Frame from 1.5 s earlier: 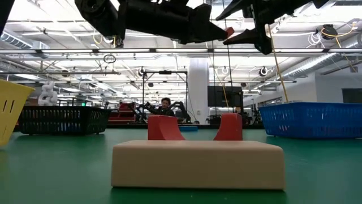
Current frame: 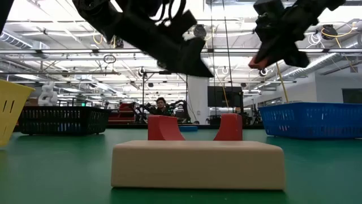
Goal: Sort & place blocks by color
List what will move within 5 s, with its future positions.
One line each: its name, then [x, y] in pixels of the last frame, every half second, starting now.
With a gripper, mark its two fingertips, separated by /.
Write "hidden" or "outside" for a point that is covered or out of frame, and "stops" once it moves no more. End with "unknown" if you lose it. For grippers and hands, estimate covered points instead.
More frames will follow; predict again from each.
small red block: [259, 63] [292, 83] [295, 104] [294, 108] stops
red arch block: [195, 133] [195, 133] [195, 133] [195, 133] [195, 133] [195, 133] [200, 134] [202, 134] [197, 133] [198, 132] [205, 98]
robot's left gripper: [205, 74]/[214, 74] [194, 106]/[199, 104] [190, 112]/[192, 110] [184, 114]/[180, 107] [166, 103]/[152, 92] [187, 64]/[172, 55] [189, 108]/[175, 111] [187, 115]/[172, 118] [179, 122]/[158, 127] [179, 122]/[159, 127] [191, 95]/[178, 94]
robot's right gripper: [254, 68]/[255, 71] [294, 94]/[297, 97] [288, 93]/[299, 103] [260, 67]/[271, 86] [256, 68]/[267, 86] [252, 69]/[264, 86] [251, 75]/[262, 93] [260, 93]/[271, 109] [250, 81]/[260, 100] [247, 76]/[257, 96] [247, 76]/[257, 96]

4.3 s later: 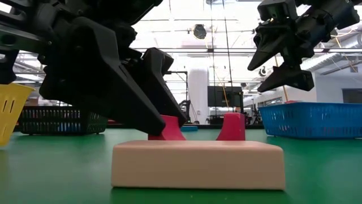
red arch block: [196, 133] [201, 131] [172, 51] [27, 1] hidden hidden hidden hidden hidden hidden hidden
beige rectangular block: [198, 165] [198, 165] [198, 165] [198, 165] [198, 165] [198, 165] [198, 165] [198, 165] [198, 165] [193, 165] [188, 164]
robot's left gripper: [179, 122]/[158, 127] [180, 120]/[164, 123] [176, 42]/[164, 31] outside outside outside outside outside [8, 5]/outside [8, 4]/outside [11, 5]/outside
robot's right gripper: [247, 76]/[257, 96] [247, 76]/[257, 96] [246, 76]/[256, 96] [227, 13]/[229, 42] outside/[226, 22] outside/[214, 16] outside/[170, 25] [180, 17]/[184, 77] [221, 37]/[195, 91] [200, 69]/[184, 101] outside/[184, 181]

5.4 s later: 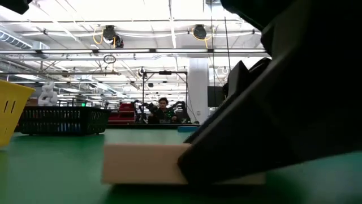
robot's left gripper: [26, 11]/outside [62, 23]/[36, 3] [95, 38]/[83, 27] [116, 48]/[110, 43] [131, 59]/[130, 57] [141, 65]/[142, 64] [163, 52]/[170, 49] [181, 90]/[190, 89] [177, 117]/[187, 114] [179, 114]/[188, 111] [180, 114]/[189, 111]
robot's right gripper: [185, 182]/[181, 176] outside outside outside outside outside outside outside/[301, 16] [278, 10]/[275, 24] stops

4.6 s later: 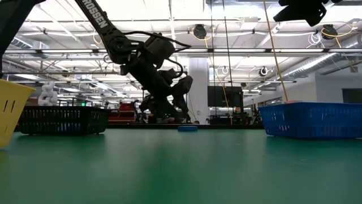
flat blue block: [188, 129] [188, 129] [188, 129] [188, 129] [188, 129] [188, 129] [190, 129] [183, 114] [157, 85] [111, 84] [80, 90]
robot's left gripper: [179, 114]/[188, 111] [180, 114]/[189, 111] [181, 112]/[190, 108] [183, 123]/[193, 122] [180, 124]/[193, 123] [181, 128]/[192, 128] [185, 132]/[191, 132] [190, 116]/[197, 116] [152, 87]/[158, 87] [106, 87]/[112, 84] [73, 93]/[77, 90]
robot's right gripper: [279, 10]/[275, 24] [279, 10]/[275, 24] [279, 10]/[275, 24] [278, 6]/[274, 22] [277, 5]/[273, 20] [277, 5]/[273, 20] [277, 5]/[273, 21] [277, 5]/[273, 21] [277, 4]/[273, 20] [276, 1]/[272, 18] outside/[271, 15]

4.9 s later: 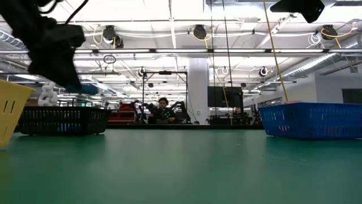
flat blue block: [83, 89] [72, 93] hidden hidden hidden hidden hidden hidden hidden hidden hidden
robot's left gripper: [78, 91]/[83, 88] [62, 96]/[66, 94] [62, 96]/[67, 93] [83, 85]/[86, 81] [108, 64]/[111, 64] [112, 68]/[113, 64] [102, 76]/[102, 70] [100, 80]/[99, 72] [99, 82]/[98, 76] stops

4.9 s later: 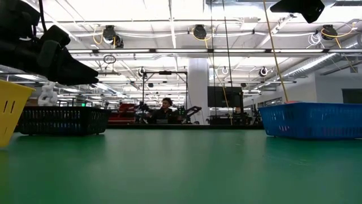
robot's right gripper: outside/[271, 15] outside/[270, 17] outside/[262, 18] [274, 2]/[265, 19] [283, 16]/[273, 32] [287, 21]/[276, 35] [289, 17]/[278, 30] stops

